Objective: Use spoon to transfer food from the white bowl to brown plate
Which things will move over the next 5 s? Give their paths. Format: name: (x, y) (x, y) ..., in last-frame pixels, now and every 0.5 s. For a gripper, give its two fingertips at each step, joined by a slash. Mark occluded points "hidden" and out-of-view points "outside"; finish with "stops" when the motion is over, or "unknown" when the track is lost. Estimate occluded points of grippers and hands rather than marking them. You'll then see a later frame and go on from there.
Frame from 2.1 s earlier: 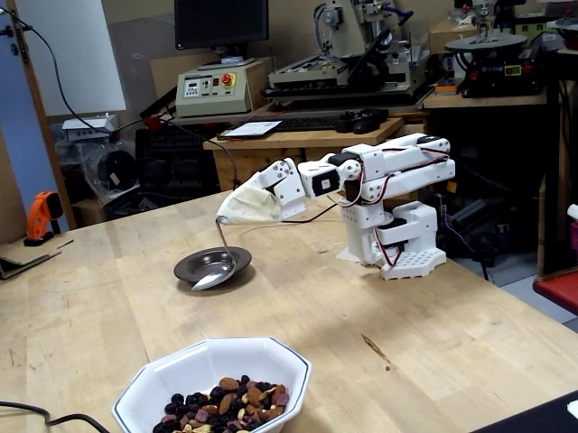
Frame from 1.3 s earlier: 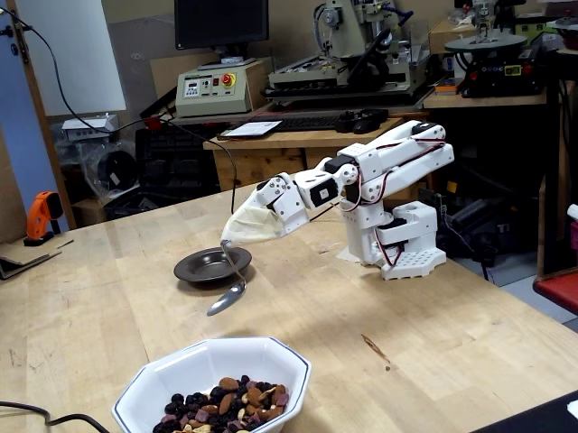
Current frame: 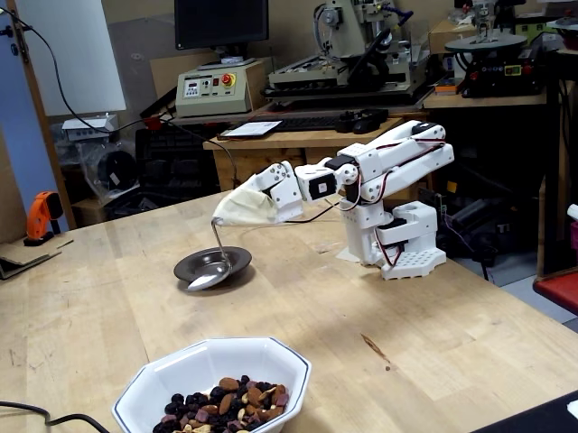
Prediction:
bent metal spoon: (213, 270) (195, 240) (192, 241) (196, 255) (217, 267) (247, 274) (271, 309) (271, 328) (250, 339) (213, 332) (196, 327)
white taped gripper: (213, 218)/(217, 224) (207, 196)/(210, 202) (203, 195)/(207, 202) (203, 208)/(208, 214) (222, 215)/(227, 221) (252, 215)/(258, 221) (272, 247)/(279, 253) (267, 265)/(275, 272) (245, 273)/(253, 279) (210, 267)/(217, 274) (193, 263)/(200, 271)

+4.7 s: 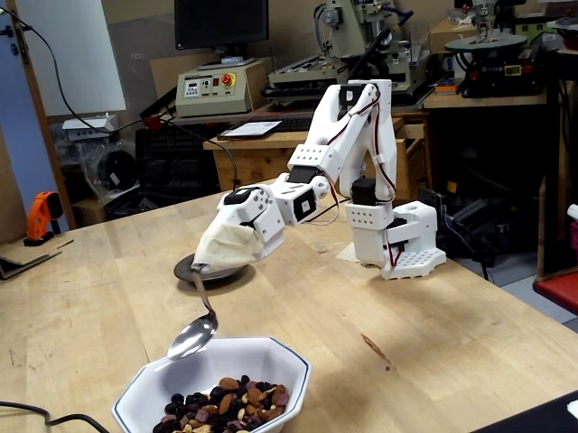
bent metal spoon: (196, 327) (196, 327) (196, 327) (206, 344) (220, 370) (215, 372) (210, 373) (199, 367) (193, 362) (205, 361) (217, 363)
white taped gripper: (193, 263)/(200, 271) (193, 263)/(200, 271) (193, 263)/(200, 271) (202, 281)/(209, 288) (216, 308)/(222, 315) (214, 310)/(221, 317) (217, 313)/(223, 320) (220, 314)/(227, 321) (226, 318)/(232, 325) (240, 323)/(247, 329) (254, 326)/(260, 332)

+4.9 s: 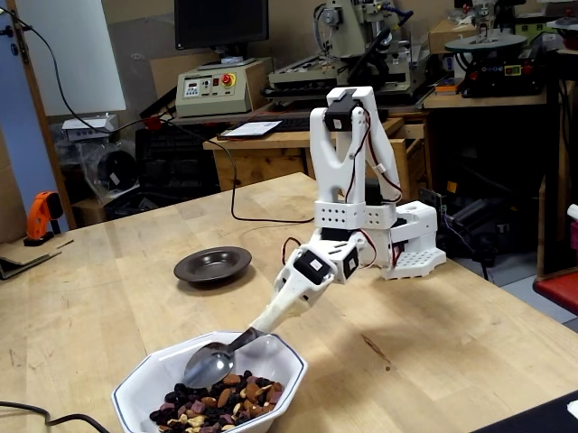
bent metal spoon: (215, 361) (227, 370) (219, 368) (199, 358) (201, 374) (197, 383) (209, 390) (212, 387) (208, 381) (200, 362) (198, 347)
white bowl of trail mix: (210, 387) (210, 387) (210, 387) (210, 387) (208, 387) (202, 386) (196, 385) stops
white taped gripper: (252, 327)/(258, 333) (261, 322)/(268, 329) (253, 318)/(260, 325) (235, 315)/(241, 322) (240, 336)/(246, 343) (234, 337)/(241, 345) (243, 341)/(250, 348) (239, 331)/(246, 338) (228, 320)/(235, 327) (215, 299)/(222, 306) (206, 283)/(213, 290)

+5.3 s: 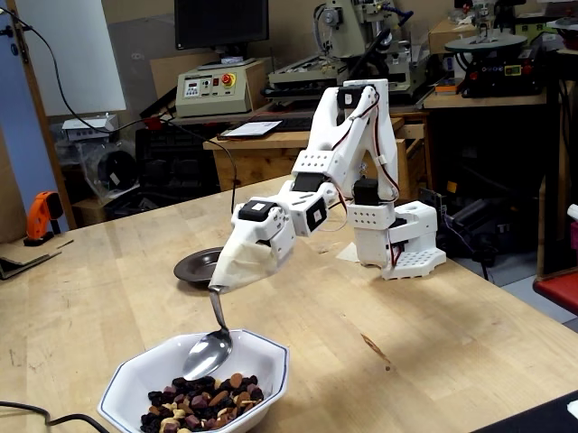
bent metal spoon: (210, 346) (244, 334) (242, 331) (234, 345) (237, 357) (234, 359) (219, 370) (203, 386) (205, 383) (201, 371) (188, 353)
brown almond: (218, 398) (218, 398) (218, 398) (219, 397) (224, 394) (224, 394) (223, 395) (218, 401) (211, 404) (189, 393) (177, 372)
white taped gripper: (211, 284)/(219, 290) (240, 279)/(247, 285) (243, 276)/(250, 282) (238, 289)/(245, 295) (238, 301)/(246, 308) (236, 303)/(244, 310) (225, 315)/(232, 322) (208, 331)/(215, 338) (205, 327)/(212, 334) (209, 308)/(216, 315) (201, 289)/(207, 296)

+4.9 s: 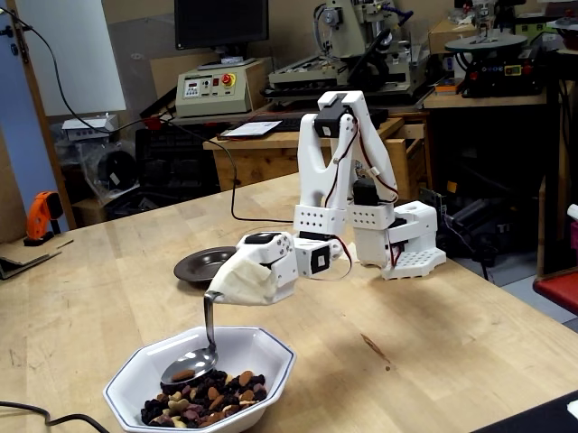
bent metal spoon: (194, 356) (163, 341) (131, 310) (124, 295) (131, 289) (133, 274) (139, 257) (150, 245) (169, 236) (183, 226) (189, 216)
brown almond: (183, 375) (150, 359) (117, 326) (112, 310) (123, 303) (131, 283) (138, 267) (148, 255) (167, 246) (182, 235) (189, 225)
white taped gripper: (207, 290)/(213, 298) (178, 283)/(184, 291) (150, 259)/(155, 267) (141, 248)/(145, 255) (142, 246)/(146, 253) (142, 234)/(145, 241) (146, 220)/(149, 227) (155, 209)/(158, 216) (174, 200)/(177, 206) (190, 189)/(193, 196) (199, 181)/(201, 188)

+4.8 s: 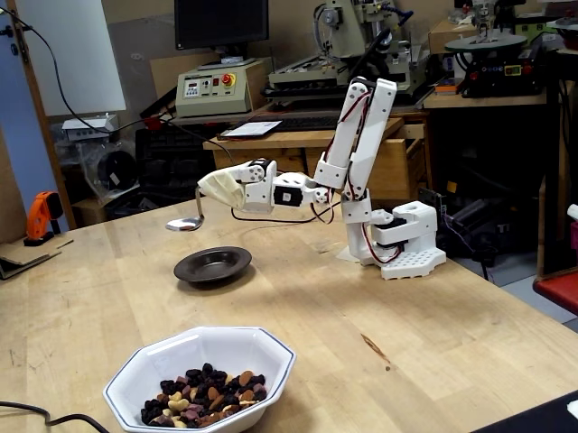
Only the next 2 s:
bent metal spoon: (188, 218) (192, 213) (196, 208) (202, 216) (211, 236)
brown almond: (187, 227) (192, 221) (197, 215) (203, 223) (212, 243)
white taped gripper: (198, 182)/(201, 189) (200, 180)/(203, 186) (203, 177)/(205, 184) (205, 186)/(207, 192) (210, 205)/(213, 211)

